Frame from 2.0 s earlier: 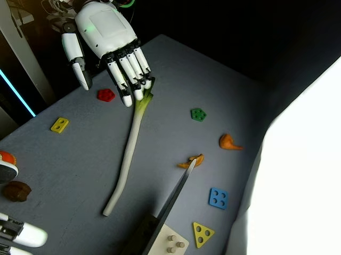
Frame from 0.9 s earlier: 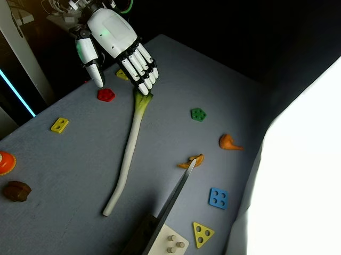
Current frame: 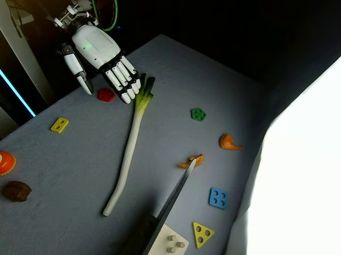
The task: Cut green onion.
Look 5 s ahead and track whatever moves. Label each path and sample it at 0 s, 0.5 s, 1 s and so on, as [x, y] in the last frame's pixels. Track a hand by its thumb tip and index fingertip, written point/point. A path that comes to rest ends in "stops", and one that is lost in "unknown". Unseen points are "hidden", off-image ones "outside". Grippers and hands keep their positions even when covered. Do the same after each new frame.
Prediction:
kitchen knife with orange handle: [157, 223] [157, 223] [157, 223] [157, 223] [157, 223] [158, 224] [159, 224] [153, 223] [146, 219] [153, 214] [145, 202]
right robot hand: [91, 94]/[128, 103] [98, 96]/[135, 103] [99, 96]/[135, 102] [100, 96]/[134, 102] [97, 96]/[132, 103] [95, 97]/[131, 104] [96, 99]/[132, 105] [99, 101]/[134, 107] [99, 102]/[134, 108] [99, 105]/[134, 111] [101, 107]/[136, 113]

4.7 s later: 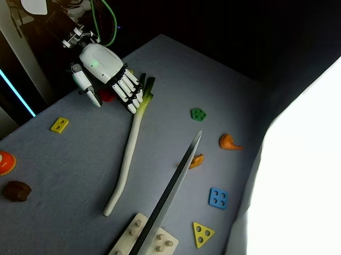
kitchen knife with orange handle: [159, 212] [135, 195] [111, 178] [108, 172] [105, 166] [104, 163] [103, 160] [98, 161] [91, 170] [82, 184] [82, 186]
left robot hand: outside outside [60, 211]/[86, 247] [80, 189]/[102, 217] [86, 177]/[107, 201] [85, 174]/[107, 197] [84, 170]/[105, 192] [79, 169]/[100, 191] [70, 178]/[92, 201] [55, 195]/[78, 220] [49, 201]/[72, 226]

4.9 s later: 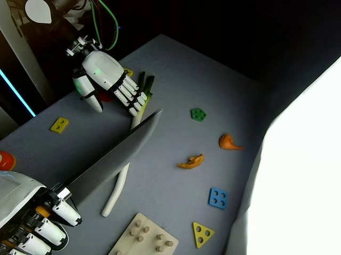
kitchen knife with orange handle: [82, 185] [81, 192] [80, 192] [88, 191] [107, 205] [128, 210] [142, 215] [144, 218] [146, 220] stops
left robot hand: [56, 197]/[79, 222] [21, 217]/[41, 243] [1, 227]/[20, 254] [7, 232]/[30, 254] [19, 254]/[48, 254] outside outside outside outside outside outside
right robot hand: [101, 112]/[136, 116] [101, 112]/[136, 116] [101, 113]/[137, 116] [103, 112]/[141, 115] [104, 110]/[148, 113] [106, 106]/[153, 114] [96, 110]/[141, 126] [102, 108]/[146, 125] [108, 105]/[151, 125] [113, 104]/[155, 124] [113, 104]/[155, 124]

